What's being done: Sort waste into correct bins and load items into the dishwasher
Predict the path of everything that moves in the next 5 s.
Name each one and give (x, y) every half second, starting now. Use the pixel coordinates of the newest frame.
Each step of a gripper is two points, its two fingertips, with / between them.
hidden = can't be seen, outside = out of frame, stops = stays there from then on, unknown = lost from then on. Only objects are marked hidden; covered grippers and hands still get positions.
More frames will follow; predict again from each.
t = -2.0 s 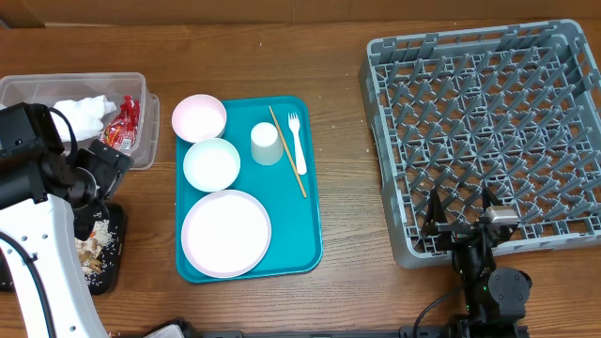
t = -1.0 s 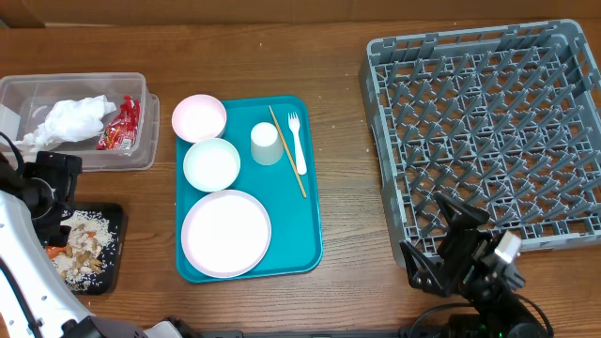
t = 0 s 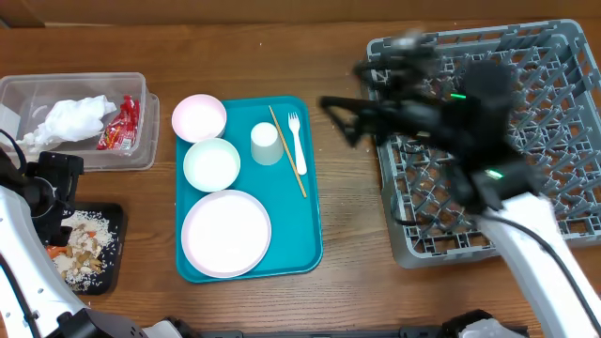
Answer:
white cup: (267, 144) (267, 144) (267, 144) (267, 144) (267, 144) (267, 144) (267, 144) (267, 142) (394, 67) (520, 68) (515, 102)
robot's right gripper: (323, 106)/(353, 72) (260, 121)/(295, 94) (243, 138)/(276, 111) (248, 140)/(281, 115) (245, 147)/(277, 122) (249, 145)/(274, 125) (250, 142)/(272, 126) (251, 139)/(271, 125) (381, 47)/(410, 43) (520, 57)/(550, 66) (514, 69)/(554, 83)

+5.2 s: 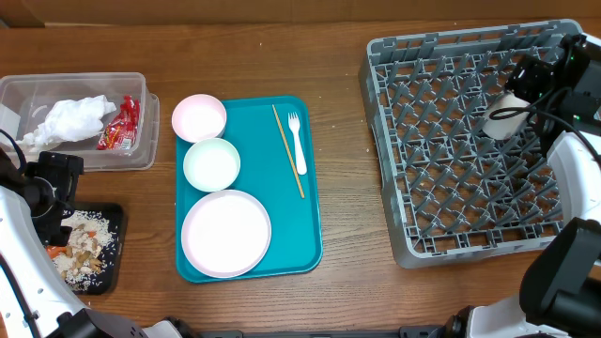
white bowl: (211, 164) (211, 164) (211, 164) (211, 164) (211, 164) (216, 164) (224, 162) (238, 160) (252, 158) stops
robot's right gripper: (513, 70)/(553, 84) (407, 49)/(447, 41) (223, 180)/(251, 156) (218, 169)/(245, 150) (227, 170)/(250, 156) (242, 161)/(255, 153) (241, 167)/(252, 162) (270, 148)/(278, 145) (245, 147)/(262, 139) (220, 180)/(235, 167) (228, 178)/(239, 169)

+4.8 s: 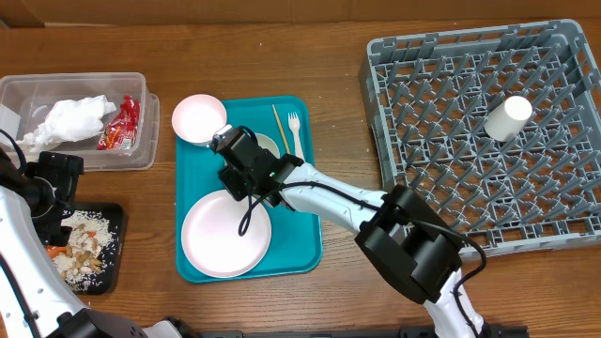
white bowl: (254, 158) (255, 156) (258, 149) (367, 102) (435, 74) (439, 75) (446, 80) (456, 88) (460, 92) stops
robot's right gripper: (225, 177)/(238, 166) (230, 174)/(237, 169) (234, 164)/(235, 163) (388, 73)/(388, 73) (414, 68)/(414, 68) (411, 66)/(411, 66) (457, 61)/(458, 66) (509, 45)/(523, 61) (406, 24)/(445, 36) (220, 103)/(253, 92) (224, 120)/(243, 116)

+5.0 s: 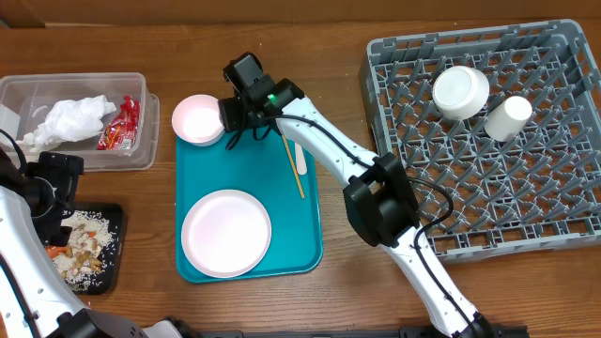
pink bowl: (199, 119) (227, 122) (252, 125) (253, 126) hidden hidden hidden (522, 66) (523, 59) (524, 51) (525, 42)
robot's right gripper: (222, 120)/(243, 115) (239, 127)/(253, 124) (275, 108)/(293, 105) (213, 136)/(231, 126) (228, 147)/(239, 140) (232, 145)/(235, 143) (232, 130)/(232, 130) (439, 41)/(439, 41) (585, 48)/(585, 48) (535, 21)/(535, 21) (516, 28)/(516, 28)

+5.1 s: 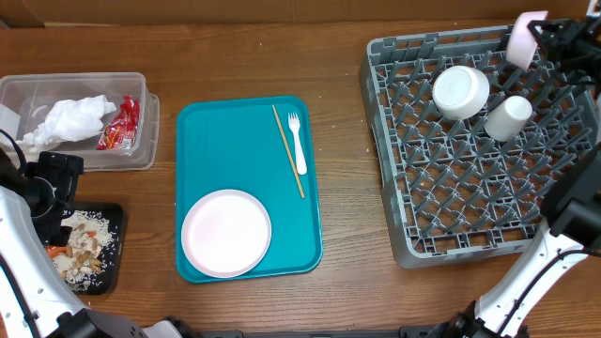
pink bowl: (525, 39) (538, 47) (536, 46) (539, 48) (547, 62) (547, 75) stops
wooden chopstick: (287, 151) (287, 151) (287, 151) (287, 151) (287, 151) (287, 151) (287, 151) (284, 153) (284, 153) (281, 155) (308, 107)
robot's right gripper: (526, 31)/(527, 31) (539, 39)/(539, 39) (523, 35)/(523, 35) (535, 44)/(536, 47) (573, 68)/(576, 75) (511, 7)/(525, 19) (283, 95)/(314, 84) (266, 158)/(287, 147) (276, 154)/(287, 148) (275, 158)/(279, 156) (288, 142)/(288, 142)

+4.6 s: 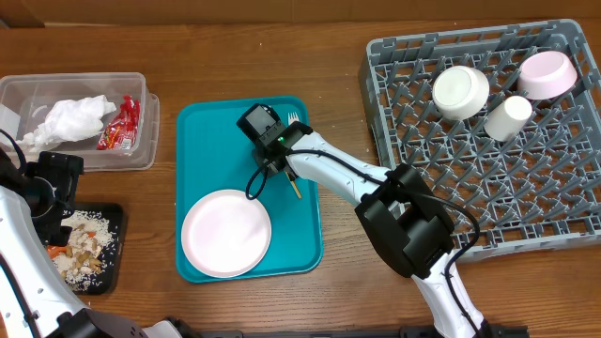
wooden chopstick: (280, 155) (315, 96) (392, 78) (404, 92) (396, 109) stops
robot's right gripper: (277, 157)/(278, 156) (295, 118)/(295, 118) (413, 76)/(413, 76) (387, 94)/(403, 92) (324, 93)/(340, 90) (284, 132)/(303, 129) (285, 143)/(304, 140) (287, 143)/(300, 140) (293, 141)/(294, 141) (295, 111)/(303, 110) (277, 135)/(303, 127)

